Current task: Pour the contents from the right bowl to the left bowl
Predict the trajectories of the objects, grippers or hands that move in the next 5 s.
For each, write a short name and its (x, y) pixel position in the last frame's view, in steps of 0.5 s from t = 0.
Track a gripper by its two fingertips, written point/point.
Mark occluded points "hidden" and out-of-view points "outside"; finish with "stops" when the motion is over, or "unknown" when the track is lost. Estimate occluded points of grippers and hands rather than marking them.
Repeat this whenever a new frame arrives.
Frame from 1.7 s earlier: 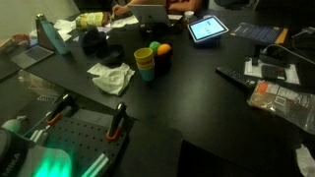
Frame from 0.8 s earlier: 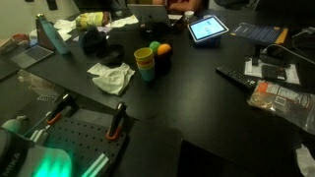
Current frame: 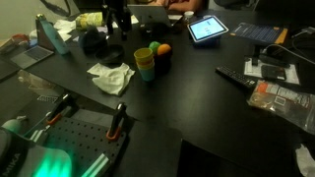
black bowl: (159, 54) (159, 54) (159, 54) (159, 54) (159, 54) (159, 54) (158, 53) (155, 50) (150, 45) (145, 40) (136, 33)
orange fruit: (164, 50) (164, 50) (164, 50) (164, 50) (164, 50) (164, 50) (164, 49) (161, 47) (155, 41) (149, 36) hidden
green fruit: (155, 48) (155, 48) (155, 48) (155, 48) (155, 48) (155, 48) (155, 47) (152, 45) (147, 39) (142, 34) (133, 28)
gripper: (125, 41)/(112, 35) (140, 52)/(131, 45) (149, 45)/(139, 41) (155, 39)/(145, 36) (163, 48)/(153, 44) (163, 58)/(154, 53) (162, 60)/(157, 56) (159, 57)/(159, 57) (154, 50)/(154, 49) (151, 43)/(151, 42) (145, 32)/(145, 32)

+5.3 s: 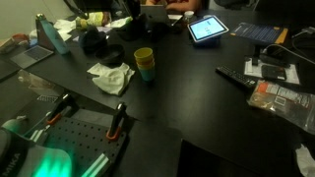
black bowl: (131, 30) (122, 29) (123, 26) (119, 27) (118, 30) (119, 30) (119, 30) (119, 27) (118, 30) stops
green fruit: (128, 24) (117, 25) hidden hidden hidden hidden hidden hidden hidden (108, 36) (109, 51)
gripper: (139, 25)/(139, 25) (128, 25)/(127, 25) (129, 11)/(129, 12) (121, 14)/(120, 15) (119, 15)/(119, 16) (120, 18)/(120, 19) (120, 20)/(120, 21) (118, 7)/(118, 8) (115, 18)/(115, 19) (116, 15)/(116, 17) (111, 16)/(112, 17)

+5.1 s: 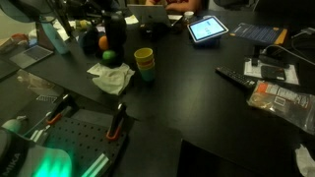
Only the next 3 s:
black bowl: (116, 30) (118, 29) (122, 31) (128, 35) (135, 38) (140, 45) (143, 46)
orange fruit: (105, 43) (103, 47) (103, 50) (103, 52) (103, 54) stops
gripper: (111, 16)/(111, 17) (113, 14)/(113, 15) (118, 10)/(118, 11) (130, 19)/(130, 19) (142, 30)/(141, 30) (147, 42)/(147, 42) (151, 47)/(150, 47)

